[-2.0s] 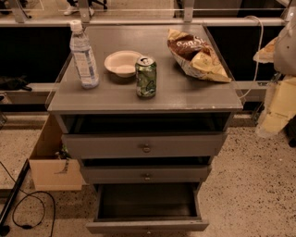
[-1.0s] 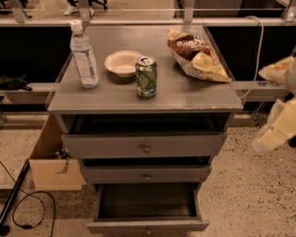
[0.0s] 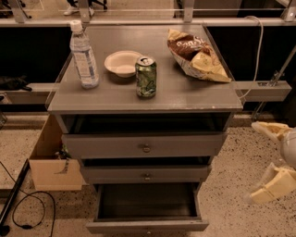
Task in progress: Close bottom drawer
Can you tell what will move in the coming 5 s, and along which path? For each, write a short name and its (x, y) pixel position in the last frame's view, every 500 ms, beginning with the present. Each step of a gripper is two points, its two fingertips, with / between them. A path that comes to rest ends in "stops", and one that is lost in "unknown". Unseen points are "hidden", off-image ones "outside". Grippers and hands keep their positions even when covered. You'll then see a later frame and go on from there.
robot gripper with yellow fingers: (253, 125)/(246, 200) (244, 142)/(229, 206) (235, 159)/(211, 213) (225, 171)/(197, 218) (215, 174)/(187, 217) (196, 183)/(176, 216) (183, 194)/(174, 210) (185, 197)/(183, 203) (185, 198)/(185, 200) (181, 204)/(181, 206) (182, 212)/(182, 215)

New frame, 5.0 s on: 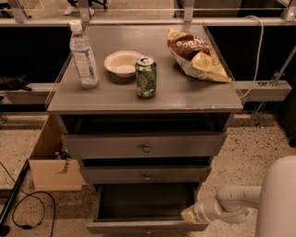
gray drawer with round knob: (148, 207) (148, 207) (148, 207) (148, 207) (148, 207) (148, 207) (148, 207) (148, 207) (148, 206) (147, 198) (147, 194)
robot gripper with yellow fingers: (182, 212)/(182, 215) (182, 216)/(182, 218) (182, 219)/(182, 222) (181, 222)/(181, 225) (180, 225)/(180, 228) (181, 230)/(181, 233) (180, 231)/(180, 234) (181, 230)/(179, 235) (181, 227)/(174, 235) (184, 218)/(170, 235) (179, 218)/(168, 235)

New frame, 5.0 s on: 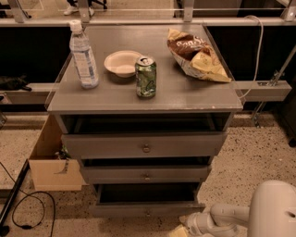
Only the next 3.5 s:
gray drawer with round knob: (147, 194) (147, 194) (147, 194) (147, 194) (147, 194) (147, 194) (147, 190) (147, 184)
robot gripper with yellow fingers: (179, 218)/(168, 235) (166, 205)/(161, 213) (163, 206)/(163, 208) (166, 211)/(167, 213) (166, 211)/(167, 213) (166, 207)/(163, 212) (168, 202)/(159, 217) (177, 196)/(162, 215)

